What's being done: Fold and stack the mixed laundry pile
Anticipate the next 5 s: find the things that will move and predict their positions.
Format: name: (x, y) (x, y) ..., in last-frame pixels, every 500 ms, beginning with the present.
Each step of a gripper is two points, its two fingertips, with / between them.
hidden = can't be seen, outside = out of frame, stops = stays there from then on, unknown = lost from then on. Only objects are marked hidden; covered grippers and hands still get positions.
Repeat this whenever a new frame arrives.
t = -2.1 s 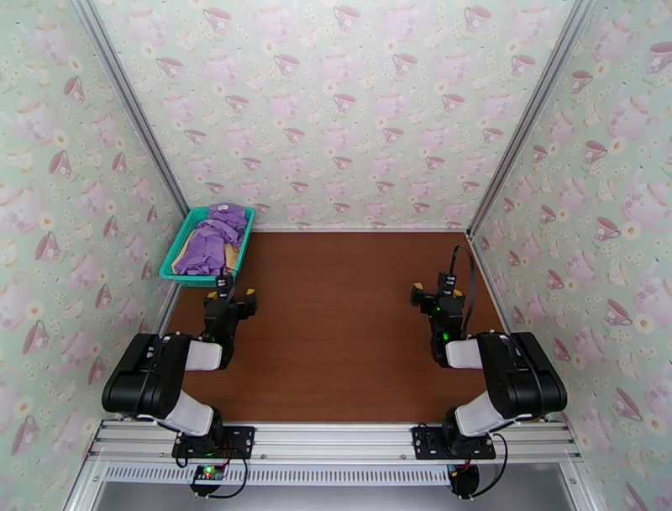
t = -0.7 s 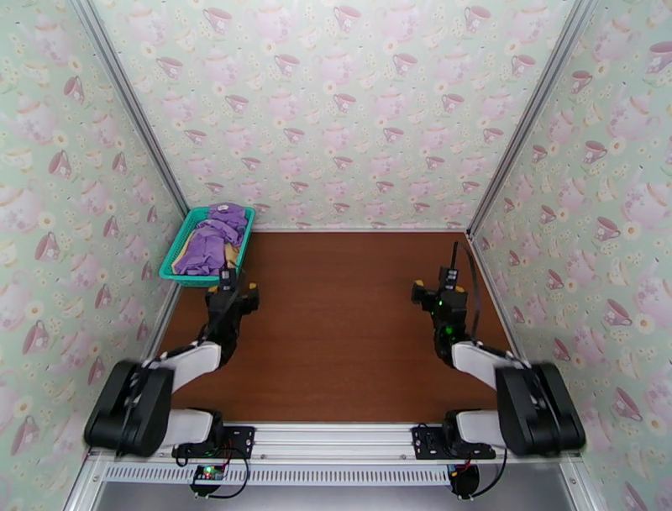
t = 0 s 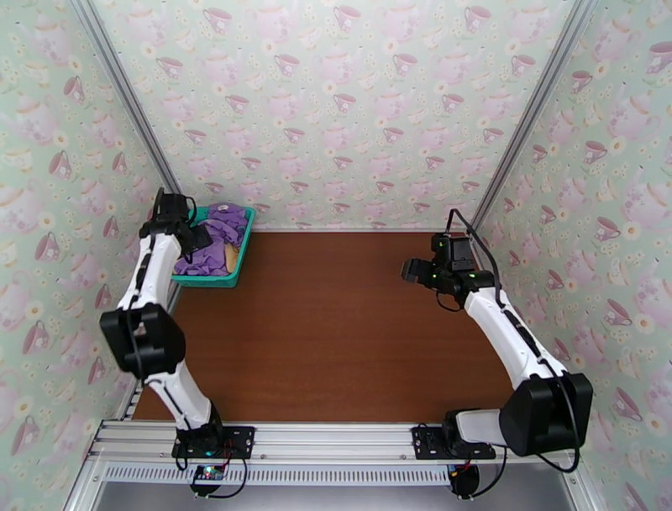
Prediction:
purple T-shirt: (211, 241) (211, 241) (211, 241) (210, 235) (215, 224) (247, 240) (289, 314) (303, 326) stops
left gripper: (181, 240)/(209, 238) (198, 250)/(224, 249) (205, 254)/(217, 253) (201, 238)/(205, 238) (195, 199)/(200, 199) (250, 209)/(255, 209) (308, 316)/(317, 317) (264, 298)/(288, 301) (231, 323)/(255, 327) (229, 325)/(252, 330) (240, 323)/(245, 325)
right gripper: (406, 272)/(441, 277) (398, 278)/(432, 282) (395, 277)/(427, 281) (393, 275)/(426, 279) (396, 271)/(430, 275) (398, 271)/(434, 276) (390, 282)/(425, 286) (373, 282)/(405, 283) (348, 290)/(377, 289) stops

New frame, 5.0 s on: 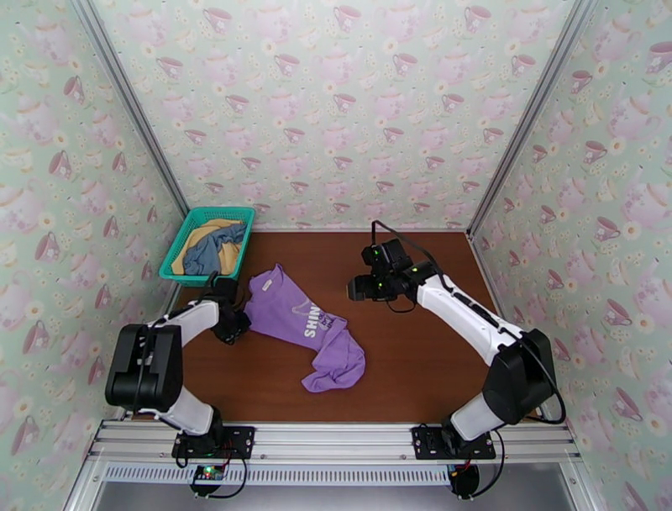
purple T-shirt: (306, 328) (306, 328) (306, 328) (314, 329) (322, 330) (330, 331) (330, 331) (329, 329) (317, 307) (310, 288) (336, 293)
left gripper: (240, 323)/(245, 325) (250, 300)/(273, 306) (250, 309)/(272, 315) (265, 300)/(286, 307) (271, 308)/(291, 316) (278, 316)/(297, 325) (297, 313)/(300, 315) (293, 305)/(296, 307) (309, 273)/(312, 275) (332, 253)/(336, 254) (390, 298)/(396, 301)
right gripper: (351, 292)/(380, 291) (351, 293)/(381, 293) (353, 294)/(383, 294) (355, 295)/(384, 295) (363, 295)/(393, 295) (372, 294)/(402, 295) (372, 294)/(402, 295) (370, 294)/(400, 295) (352, 294)/(380, 297) (345, 295)/(372, 299) (406, 300)/(436, 307)

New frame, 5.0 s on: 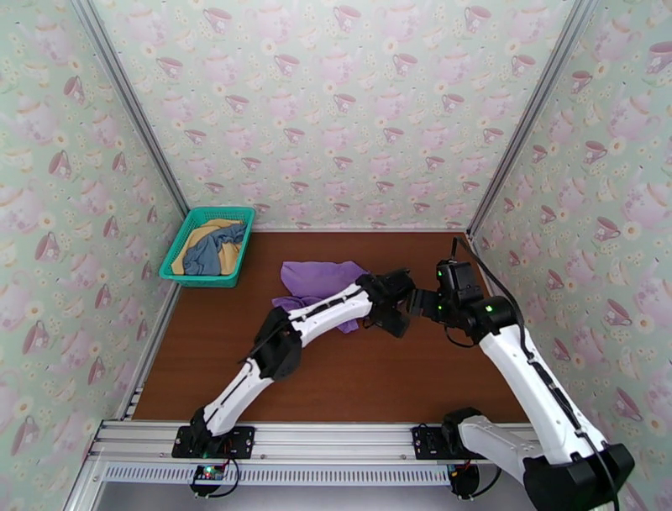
purple T-shirt: (336, 293) (337, 293) (337, 293) (350, 291) (364, 287) (357, 262) (351, 266) (347, 309) stops
left gripper: (398, 300)/(402, 303) (284, 277)/(306, 279) (273, 293)/(296, 296) (272, 280)/(288, 283) (270, 266)/(278, 267) (240, 229)/(244, 230) (256, 232)/(260, 234) (267, 333)/(273, 335) (254, 321)/(275, 325) (257, 311)/(276, 315) (265, 302)/(278, 305)
right gripper: (408, 302)/(439, 309) (370, 268)/(396, 271) (343, 272)/(362, 268) (372, 257)/(385, 255) (405, 240)/(412, 240) (433, 210)/(437, 211) (419, 203)/(423, 204) (420, 307)/(424, 308) (421, 329)/(427, 330) (417, 322)/(427, 324) (413, 304)/(427, 306)

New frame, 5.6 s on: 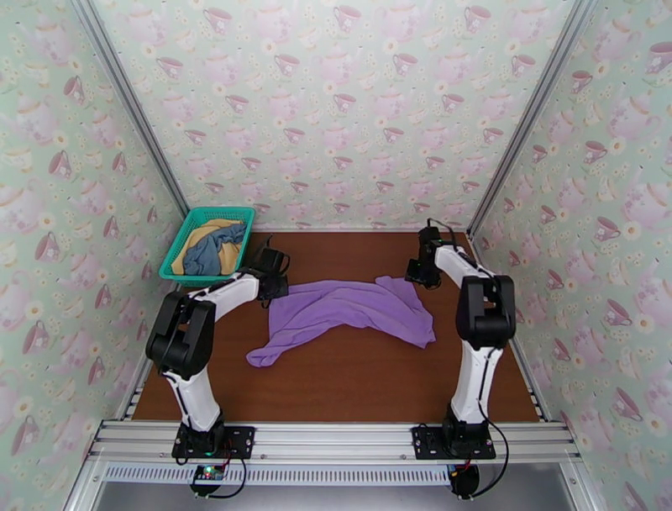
purple T-shirt: (345, 312) (345, 312) (347, 297) (355, 257) (359, 331) (363, 406) (359, 367) (355, 329) (354, 313) stops
left gripper: (276, 291)/(280, 292) (276, 290)/(280, 291) (265, 271)/(270, 272) (229, 232)/(235, 234) (221, 272)/(227, 274) (213, 311)/(218, 314) (239, 290)/(245, 292) (265, 268)/(272, 270) (268, 269)/(279, 270) (255, 286)/(273, 286) (243, 302)/(268, 302)
right gripper: (406, 281)/(427, 284) (409, 278)/(413, 279) (425, 256)/(429, 258) (486, 197)/(489, 200) (483, 225)/(486, 229) (480, 253)/(484, 258) (448, 245)/(453, 248) (417, 237)/(423, 238) (407, 248)/(413, 249) (413, 273)/(418, 274) (418, 298)/(422, 299)

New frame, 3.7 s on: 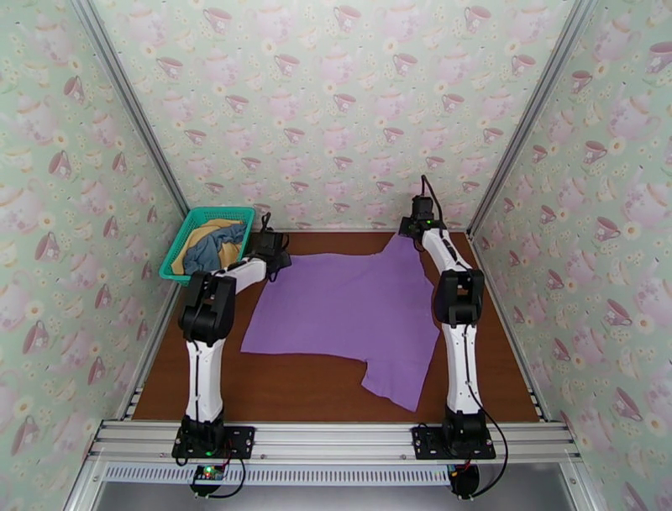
purple T-shirt: (354, 313) (354, 313) (355, 313) (355, 310) (357, 306) (358, 301) (354, 300) (350, 299) stops
left gripper: (275, 260)/(282, 261) (263, 276)/(277, 277) (250, 292)/(271, 292) (245, 310)/(267, 310) (250, 329)/(264, 331) (256, 349)/(261, 352) (253, 343)/(258, 346) (251, 337)/(255, 340) (248, 331)/(252, 334) stops
right gripper: (404, 233)/(411, 234) (410, 258)/(415, 259) (415, 283)/(419, 284) (418, 298)/(426, 299) (420, 298)/(434, 300) (421, 298)/(443, 302) (413, 322)/(430, 321) (405, 347)/(417, 340) (397, 372)/(404, 359) (396, 372)/(401, 362) (395, 371)/(399, 366)

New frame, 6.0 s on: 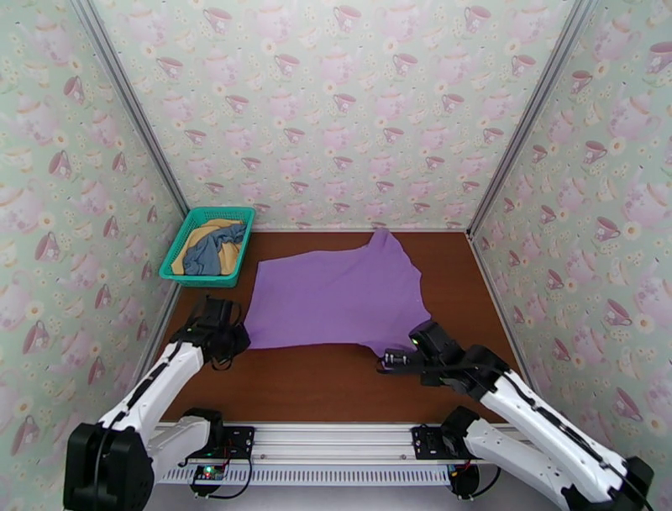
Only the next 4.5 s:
left gripper: (243, 338)/(247, 341) (245, 338)/(249, 341) (250, 314)/(254, 316) (243, 306)/(255, 310) (237, 300)/(257, 306) (256, 312)/(264, 315) (265, 314)/(269, 316) (267, 315)/(271, 317) (268, 316)/(272, 319) (269, 321)/(273, 323)
right gripper: (412, 353)/(415, 349) (405, 338)/(408, 333) (399, 303)/(402, 300) (392, 293)/(400, 287) (391, 291)/(401, 285) (394, 316)/(399, 315) (384, 303)/(389, 303) (385, 304)/(390, 304) (390, 310)/(394, 310) (401, 334)/(405, 334)

